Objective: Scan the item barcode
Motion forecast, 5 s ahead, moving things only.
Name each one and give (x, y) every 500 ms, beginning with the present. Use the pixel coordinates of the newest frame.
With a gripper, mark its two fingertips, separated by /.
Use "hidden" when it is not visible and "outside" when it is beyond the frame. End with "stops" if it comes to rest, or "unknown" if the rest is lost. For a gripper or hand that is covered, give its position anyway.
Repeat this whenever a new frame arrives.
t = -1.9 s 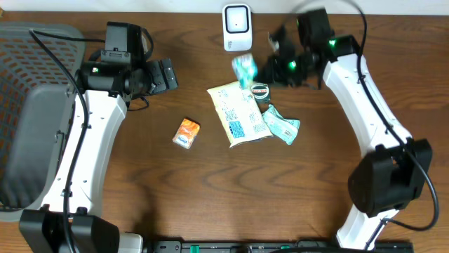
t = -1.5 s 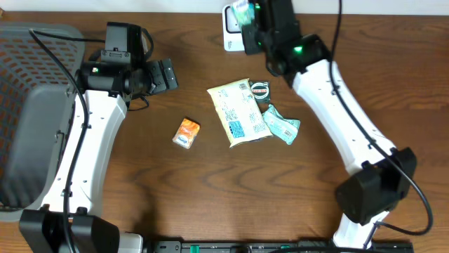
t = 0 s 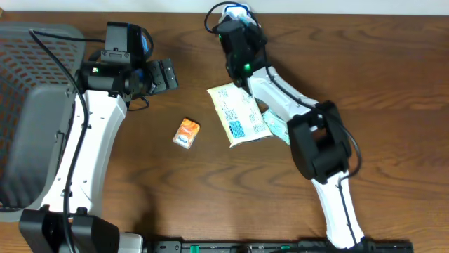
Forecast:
small green tissue pack: (236, 11) (293, 36) (337, 72) (354, 108) (353, 116) stops
robot's right gripper: (256, 28)/(256, 28) (305, 24)/(305, 24) (356, 83)/(356, 83) (354, 105)/(365, 110) (298, 85)/(307, 88) (213, 94)/(222, 94) (188, 112)/(197, 112) (191, 124)/(197, 124) (186, 135)/(191, 133) (193, 134)/(193, 134) (212, 108)/(212, 108)

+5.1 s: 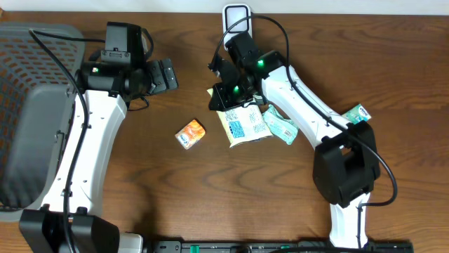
small orange tissue pack: (190, 134) (190, 134) (191, 136) (194, 140) (193, 141) (191, 141) (190, 141) (191, 142) (205, 123) (241, 82) (283, 74)
robot's right gripper: (210, 107)/(213, 106) (186, 118)/(194, 110) (186, 127)/(194, 119) (193, 133)/(198, 128) (201, 137)/(209, 133) (192, 137)/(201, 130) (189, 132)/(199, 124) (191, 133)/(195, 130) (204, 125)/(204, 125) (256, 66)/(256, 66) (292, 79)/(292, 79)

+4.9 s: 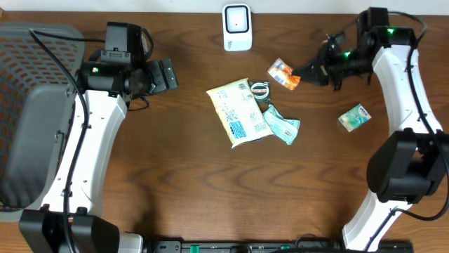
small orange tissue pack: (284, 74) (279, 74) (277, 87) (260, 33) (245, 10) hidden hidden (224, 4) (265, 63) (317, 96) (340, 111)
robot's right gripper: (294, 77)/(294, 77) (288, 77)/(288, 77) (288, 86)/(288, 86) (269, 35)/(269, 35) (255, 7)/(255, 7) (250, 9)/(250, 9) (242, 8)/(242, 8) outside (282, 59)/(282, 59) (331, 92)/(331, 92) (344, 104)/(361, 114)

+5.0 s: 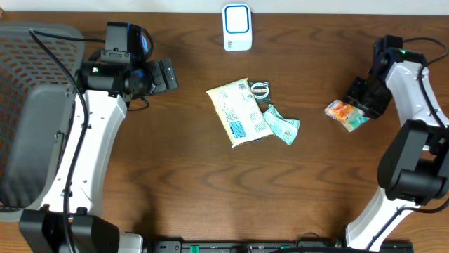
robot's right gripper: (344, 104)/(361, 114) (319, 90)/(337, 98) (275, 114)/(275, 114) (279, 132)/(279, 132) (309, 124)/(309, 124) (303, 99)/(310, 101) (260, 91)/(263, 92) (259, 106)/(259, 106) (272, 132)/(272, 132) (291, 128)/(292, 128) (287, 107)/(308, 111)

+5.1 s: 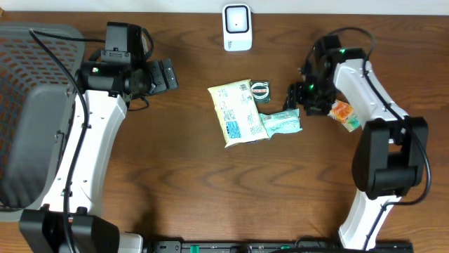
teal wipes packet: (280, 123) (279, 123) (278, 121) (277, 116) (277, 93) (276, 69) (276, 51) hidden hidden hidden hidden
robot's right gripper: (284, 110)/(305, 115) (279, 118)/(294, 122) (282, 119)/(283, 119) (285, 107)/(286, 107) (314, 74)/(315, 74) (306, 76)/(307, 76) (282, 27)/(284, 27) outside outside outside outside

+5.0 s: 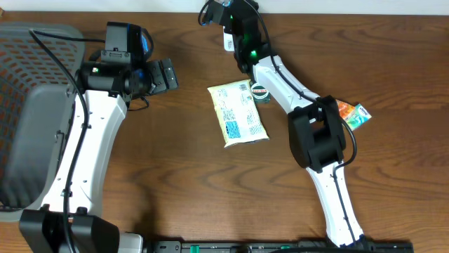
small green tissue pack: (355, 117) (355, 117) (355, 117) (357, 118) (359, 120) (362, 122) hidden hidden hidden (363, 122) (363, 122)
small orange tissue pack: (340, 111) (340, 111) (340, 111) (342, 112) (345, 113) (348, 115) hidden hidden hidden hidden hidden
robot's right gripper: outside outside outside (247, 12)/(249, 10) (295, 62)/(297, 62) (342, 93)/(343, 94) (345, 100)/(368, 111) (328, 77)/(356, 89) (269, 64)/(288, 68) (262, 91)/(262, 91) (263, 96)/(263, 96)

